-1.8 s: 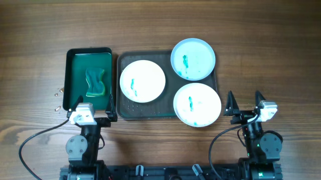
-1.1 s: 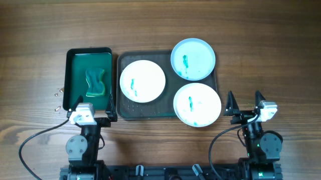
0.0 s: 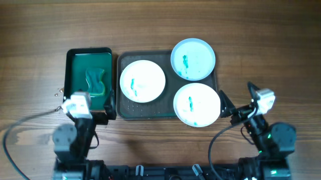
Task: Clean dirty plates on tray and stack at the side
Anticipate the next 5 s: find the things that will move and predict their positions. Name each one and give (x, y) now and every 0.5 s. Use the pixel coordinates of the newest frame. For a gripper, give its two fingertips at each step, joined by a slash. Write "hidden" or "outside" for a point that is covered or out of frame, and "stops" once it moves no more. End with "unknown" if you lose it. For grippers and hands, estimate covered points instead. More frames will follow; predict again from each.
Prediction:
green sponge: (95, 82) (95, 82) (95, 82) (95, 82) (95, 82) (96, 83) (97, 83) (108, 84) (126, 85) (143, 86) (136, 83)
robot's left gripper: (83, 90)/(111, 91) (84, 73)/(111, 70) (88, 71)/(114, 68) (78, 81)/(99, 72) (79, 82)/(100, 73) (91, 83)/(100, 79) (97, 82)/(97, 82) (104, 64)/(104, 64) (135, 78)/(135, 78) (144, 82)/(144, 82) (130, 79)/(130, 79)
robot's right gripper: (221, 91)/(247, 83) (196, 70)/(218, 62) (155, 75)/(168, 73) (162, 77)/(167, 77) (164, 78)/(165, 78) stops

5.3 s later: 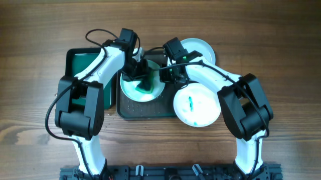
green sponge: (145, 84) (126, 76) (112, 72) (97, 67) (89, 64) (89, 64) (90, 63) (94, 62) (102, 61) (106, 60) (106, 60)
white plate: (142, 80) (141, 80) (143, 69) (145, 58) (147, 52) (151, 59) (166, 69) (231, 57) (237, 69) (240, 76) (241, 76)
white plate: (197, 105) (197, 105) (197, 105) (197, 105) (197, 105) (197, 105) (197, 105) (197, 105) (197, 105) (195, 105) (188, 105)
robot's left gripper: (146, 78)/(146, 78) (124, 71)/(124, 71) (87, 55)/(87, 55) (84, 56)/(84, 56) (85, 56)/(85, 56) (85, 56)/(85, 56) (85, 56)/(85, 56) (90, 54)/(90, 54) (101, 52)/(101, 52) stops
robot's right gripper: (164, 78)/(164, 78) (163, 79)/(163, 79) (163, 77)/(164, 77) (163, 62)/(164, 62) (156, 49)/(156, 49) (157, 56)/(157, 56) (186, 53)/(187, 53) (257, 64)/(257, 64) (261, 81)/(264, 84) (234, 84)/(243, 88) (220, 107)/(225, 109)

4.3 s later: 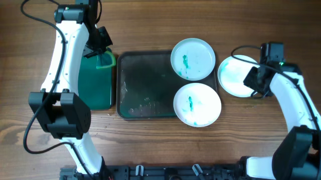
green sponge: (106, 60) (106, 60) (106, 60) (106, 60) (106, 60) (109, 60) (116, 60) (135, 75) (145, 85) (136, 82) (155, 84)
white plate: (197, 105) (191, 105) (185, 105) (179, 105) (159, 78) (151, 80) (148, 81) stops
robot's left gripper: (102, 52)/(102, 52) (102, 52)/(102, 52) (102, 52)/(102, 52) (102, 52)/(102, 52) (102, 52)/(102, 52) (106, 52)/(106, 52) (110, 51)/(110, 51) (145, 74)/(145, 74) (142, 77)/(142, 77) (136, 74)/(136, 74) (154, 78)/(154, 78)
robot's right gripper: (251, 83)/(260, 88) (223, 105)/(229, 108) (220, 106)/(221, 107) (201, 104)/(201, 104) (182, 75)/(182, 75) (168, 82)/(173, 84) (168, 81)/(169, 81) stops

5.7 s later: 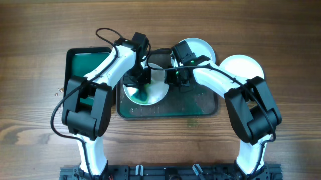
green sponge: (141, 93) (135, 84) (148, 85) (141, 78) (126, 67) (116, 60) stops
white plate: (146, 84) (146, 81) (146, 80) (147, 80) (149, 80) (155, 75) (169, 60) (168, 59) (195, 65) (225, 71) (244, 75)
robot's left gripper: (143, 88)/(143, 88) (143, 72)/(143, 72) (147, 85)/(147, 85) (134, 70)/(134, 70) (119, 53)/(119, 53) (114, 52)/(114, 52) stops
robot's right gripper: (167, 81)/(167, 81) (167, 80)/(167, 81) (167, 81)/(167, 81) (167, 80)/(167, 80) (167, 82)/(167, 82) (177, 67)/(177, 67) (183, 59)/(183, 59) (181, 58)/(181, 58) (183, 71)/(183, 71) (254, 63)/(254, 63) (269, 76)/(273, 79)

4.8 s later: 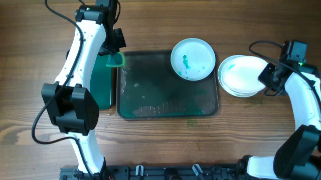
green sponge: (116, 60) (116, 59) (116, 59) (116, 59) (118, 59) (128, 67) (137, 75) (149, 82) (154, 80) (149, 78) (138, 74)
pale blue plate: (193, 59) (193, 59) (193, 59) (192, 60) (160, 71) (158, 74) (156, 76) (155, 77) stops
robot's left gripper: (114, 51)/(114, 51) (114, 51)/(114, 51) (114, 50)/(114, 50) (114, 50)/(114, 50) (117, 51)/(117, 51) (145, 69)/(145, 69) (145, 75)/(145, 75) (154, 79)/(154, 79) (141, 69)/(141, 69) (161, 79)/(161, 79) (136, 68)/(136, 68)
robot's right gripper: (269, 81)/(269, 81) (251, 62)/(259, 67) (215, 50)/(222, 51) (211, 57)/(212, 57) (180, 71)/(181, 71) (176, 77)/(176, 77) stops

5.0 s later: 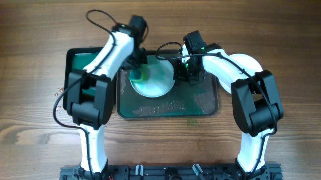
green sponge: (138, 74) (127, 66) (127, 66) (127, 66) (127, 66) (127, 66) (127, 66) (127, 66) (127, 66) (122, 66) (97, 70)
pale blue plate: (152, 76) (165, 77) (188, 66) (190, 63) (188, 72) (205, 69) (205, 69) (205, 69) (212, 62) (245, 72) (241, 75)
robot's left gripper: (136, 68)/(136, 68) (126, 57)/(126, 57) (126, 57)/(126, 57) (126, 57)/(126, 57) (126, 57)/(126, 57) (126, 57)/(126, 57) (126, 57)/(126, 57) (126, 57)/(126, 57) (126, 57)/(126, 57) (126, 57)/(126, 57) (95, 57)/(95, 57)
robot's right gripper: (174, 78)/(174, 78) (186, 71)/(186, 71) (202, 58)/(202, 58) (200, 55)/(200, 55) (209, 62)/(209, 62) (240, 59)/(240, 59) (226, 67)/(234, 71) (226, 69)/(227, 69) (235, 68)/(235, 68) (262, 83)/(264, 85) (250, 66)/(270, 76)

